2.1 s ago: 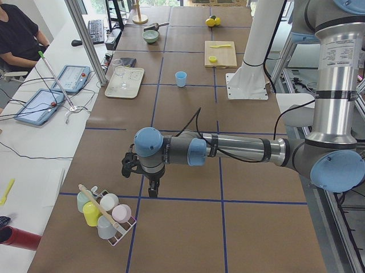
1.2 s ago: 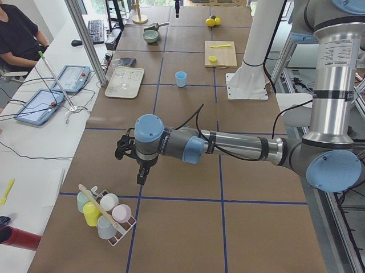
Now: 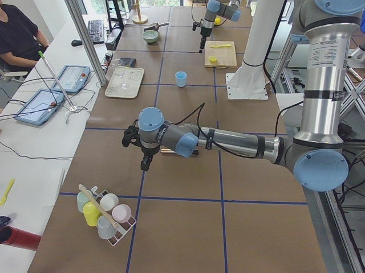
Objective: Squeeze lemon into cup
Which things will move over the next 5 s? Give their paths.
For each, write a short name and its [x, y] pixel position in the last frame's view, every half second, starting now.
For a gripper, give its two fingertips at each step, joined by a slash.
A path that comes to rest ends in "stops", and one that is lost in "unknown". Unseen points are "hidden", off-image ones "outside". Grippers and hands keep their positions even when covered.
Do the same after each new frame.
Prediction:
robot's right gripper: [199, 53]/[200, 48] [207, 61]/[207, 55] [207, 60]/[207, 55] [208, 60]/[208, 54] [209, 61]/[209, 55] [210, 62]/[209, 56] stops

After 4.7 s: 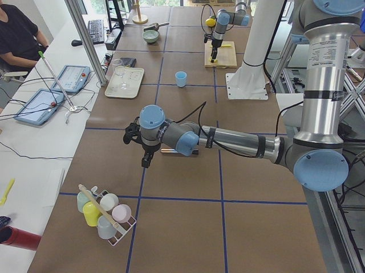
yellow lemon slice: [213, 58] [213, 58] [213, 59] [212, 59] [209, 56] [206, 54] [199, 55] [190, 60] [181, 65] [180, 68] [182, 70]
yellow lemon slice: [213, 59] [213, 59] [212, 60] [211, 60] [208, 60] [204, 61] stops
robot's right gripper: [211, 63]/[211, 57] [211, 62]/[210, 58] [210, 62]/[210, 58] [210, 60]/[210, 56] [208, 58]/[208, 54] [202, 54]/[202, 51] [197, 54]/[198, 50] [187, 59]/[189, 55] [177, 66]/[179, 62] [176, 71]/[178, 67] [178, 73]/[180, 68]

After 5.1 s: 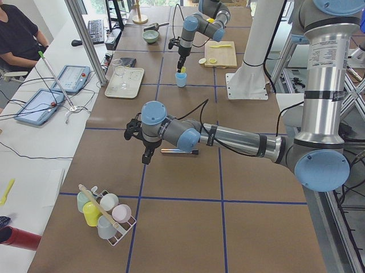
steel muddler with black tip: [180, 151] [180, 151] [180, 151] [180, 151] [180, 151] [180, 151] [180, 151] [180, 151] [180, 150] [172, 137] [162, 121]
robot's left gripper: [148, 161]/[155, 144] [148, 161]/[155, 144] [153, 150]/[158, 134] [163, 142]/[165, 127] [168, 141]/[170, 127] [173, 151]/[174, 137] [172, 156]/[173, 143] [174, 157]/[175, 144] [175, 155]/[176, 149] [175, 151]/[175, 147] [166, 134]/[168, 130]
robot's right gripper: [178, 73]/[181, 68] [178, 73]/[181, 67] [177, 69]/[179, 62] [171, 47]/[172, 41] [167, 26]/[166, 20] [168, 16]/[167, 12] stops

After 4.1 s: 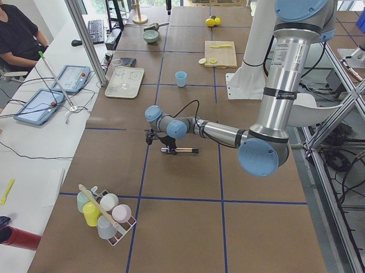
steel muddler with black tip: [180, 150] [170, 134] [160, 118] [151, 101] [148, 76] [148, 63] [156, 58] [167, 54] [173, 55] [175, 58] [177, 61]
robot's left gripper: [175, 155]/[176, 150] [174, 148]/[175, 144] [162, 129]/[164, 125] [146, 104]/[147, 101] [143, 76]/[145, 73] [143, 61]/[145, 58] [157, 52]/[159, 49] [165, 52]/[167, 49] [168, 53]/[170, 51] [173, 57]/[175, 54] [173, 60]/[175, 57]
robot's right gripper: [168, 16]/[167, 11] [168, 16]/[167, 11] [168, 15]/[167, 11] [168, 15]/[167, 11] [168, 15]/[167, 11] [170, 13]/[169, 8] [171, 10]/[171, 6] stops

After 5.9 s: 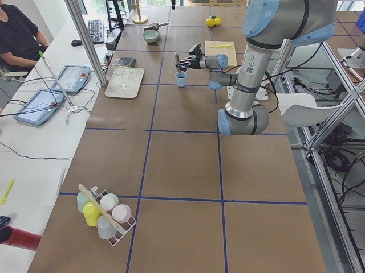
steel muddler with black tip: [179, 68] [178, 64] [177, 59] [167, 57] [158, 54] [149, 53] [157, 81] [165, 108] [170, 123] [175, 129] [179, 135]
robot's left gripper: [175, 66]/[177, 64] [176, 66]/[178, 64] [173, 57]/[175, 55] [169, 43]/[171, 40] [159, 40]/[162, 38] [144, 50]/[148, 48] [147, 74]/[150, 72] [158, 115]/[161, 111] [169, 134]/[171, 129] [175, 139]/[176, 135] [174, 138]/[174, 134]
robot's right gripper: [173, 10]/[173, 6] [172, 10]/[173, 5] [172, 9]/[173, 5] [172, 9]/[173, 4] [172, 9]/[173, 4] [172, 9]/[172, 4] [171, 8]/[172, 4] [172, 9]/[173, 4] [174, 9]/[174, 5] [178, 8]/[177, 4] [180, 6]/[179, 2]

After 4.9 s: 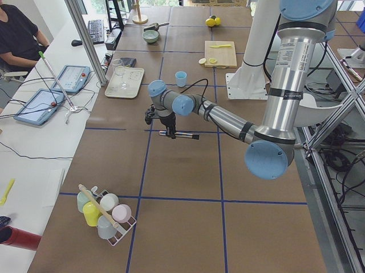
robot's left gripper: [174, 138]/[174, 134] [175, 136]/[176, 133] [174, 138]/[175, 134] [174, 139]/[175, 136] [173, 140]/[174, 135] [170, 137]/[172, 126] [153, 121]/[156, 108] [131, 135]/[138, 121] [132, 167]/[141, 151] [141, 192]/[150, 173] [148, 200]/[156, 181]

